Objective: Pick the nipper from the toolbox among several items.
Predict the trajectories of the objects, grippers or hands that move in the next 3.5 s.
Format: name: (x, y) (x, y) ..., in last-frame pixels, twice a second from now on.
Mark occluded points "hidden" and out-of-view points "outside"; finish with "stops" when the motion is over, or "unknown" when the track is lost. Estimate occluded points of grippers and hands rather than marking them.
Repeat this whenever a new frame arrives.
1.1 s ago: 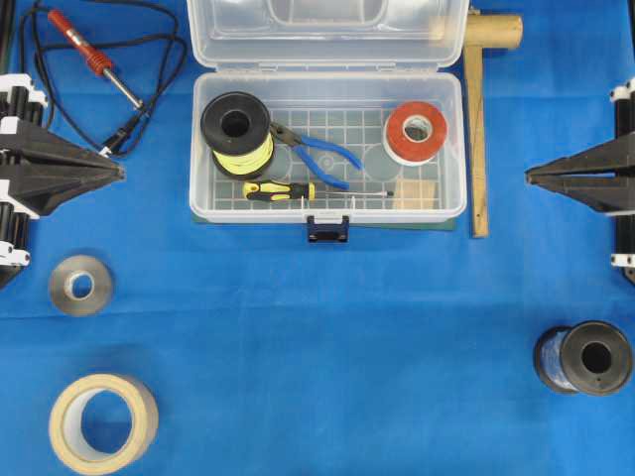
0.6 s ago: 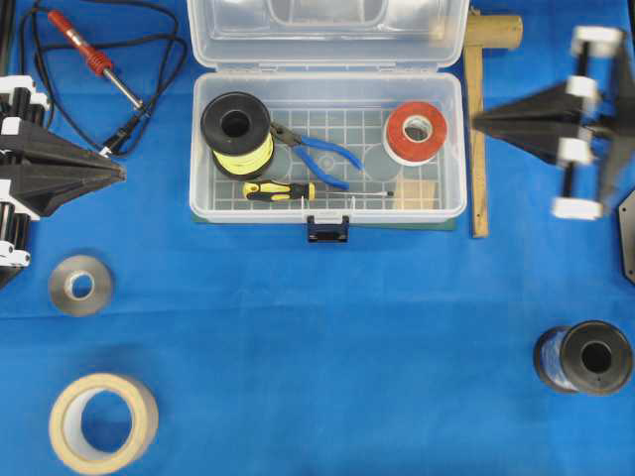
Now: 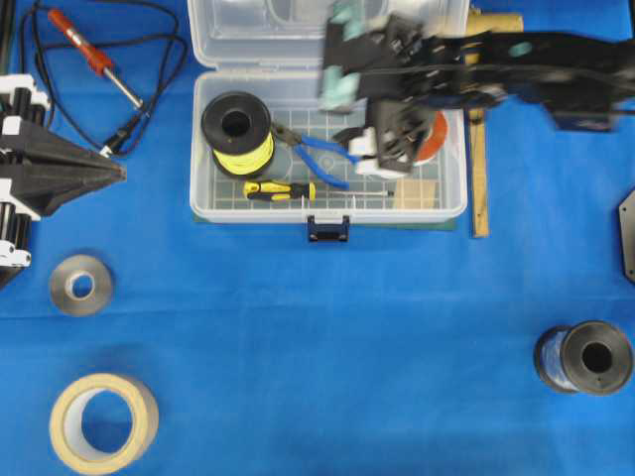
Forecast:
blue-handled nipper pliers: (314, 153) (313, 152) (310, 144) (305, 134) (309, 208) (314, 282) (317, 326) (319, 325)
robot's right gripper: (343, 111) (332, 135) (328, 136) (334, 99) (332, 249) (329, 312) (347, 311) (400, 268)

